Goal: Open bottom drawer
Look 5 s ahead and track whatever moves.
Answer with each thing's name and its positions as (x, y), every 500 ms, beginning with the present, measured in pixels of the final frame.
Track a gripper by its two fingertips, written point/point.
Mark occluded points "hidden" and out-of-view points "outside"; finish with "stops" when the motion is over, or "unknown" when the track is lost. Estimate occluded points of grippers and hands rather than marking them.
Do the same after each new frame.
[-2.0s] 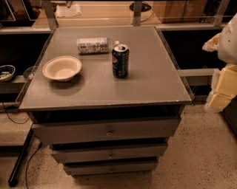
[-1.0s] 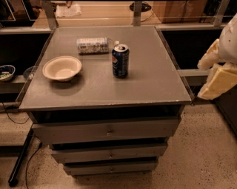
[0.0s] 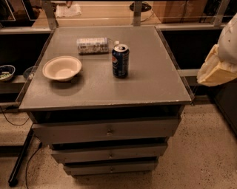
robot gripper with yellow fingers: (198, 82)/(198, 78) (196, 75)/(196, 70) (193, 68)/(194, 63) (187, 74)/(188, 69) (174, 99)/(175, 94) (168, 116)/(169, 112) (164, 131)/(164, 126) (160, 141)/(161, 137) (151, 161)/(152, 157) (146, 166)/(147, 162) (143, 169)/(143, 165)

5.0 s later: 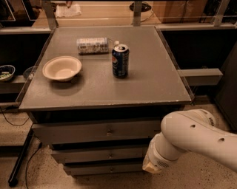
robot gripper with yellow fingers: (143, 169)/(143, 165) (140, 169)/(141, 166) (137, 167)/(138, 164) (135, 168)/(136, 165) (134, 172)/(135, 169) (132, 184)/(133, 181) (131, 188)/(132, 185) (131, 188)/(132, 185) (131, 186)/(132, 183) (131, 185)/(132, 182) (131, 181)/(132, 179)

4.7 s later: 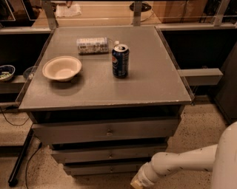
robot gripper with yellow fingers: (131, 184)/(131, 182) (131, 180)/(132, 178) (131, 176)/(132, 174) (131, 175)/(132, 173) (130, 176)/(133, 171) (129, 179)/(135, 168) (127, 185)/(139, 163) (126, 188)/(141, 162) (126, 188)/(141, 166) (125, 188)/(140, 165) (123, 188)/(139, 162)

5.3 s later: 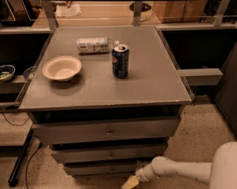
robot gripper with yellow fingers: (123, 188)/(139, 162) (122, 185)/(138, 159) (121, 183)/(137, 158) (121, 183)/(136, 158) (120, 183)/(136, 158) (120, 184)/(136, 158) (120, 183)/(137, 158) (118, 182)/(135, 158) (117, 181)/(133, 157) (117, 182)/(134, 158) (119, 184)/(135, 159)

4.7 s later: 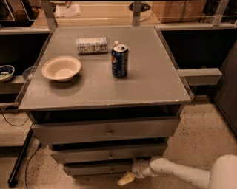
robot gripper with yellow fingers: (118, 183)/(134, 159) (119, 185)/(135, 160) (120, 186)/(135, 160) (120, 187)/(136, 161) (121, 188)/(136, 162) (121, 188)/(137, 162) (121, 188)/(137, 163) (122, 188)/(137, 163) (122, 188)/(137, 163) (121, 186)/(137, 161) (119, 183)/(136, 158)

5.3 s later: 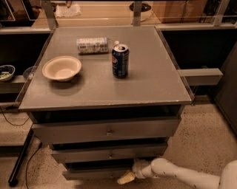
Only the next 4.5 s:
robot gripper with yellow fingers: (118, 182)/(136, 158) (116, 180)/(133, 157) (116, 180)/(133, 157) (115, 182)/(131, 159) (115, 183)/(131, 159) stops

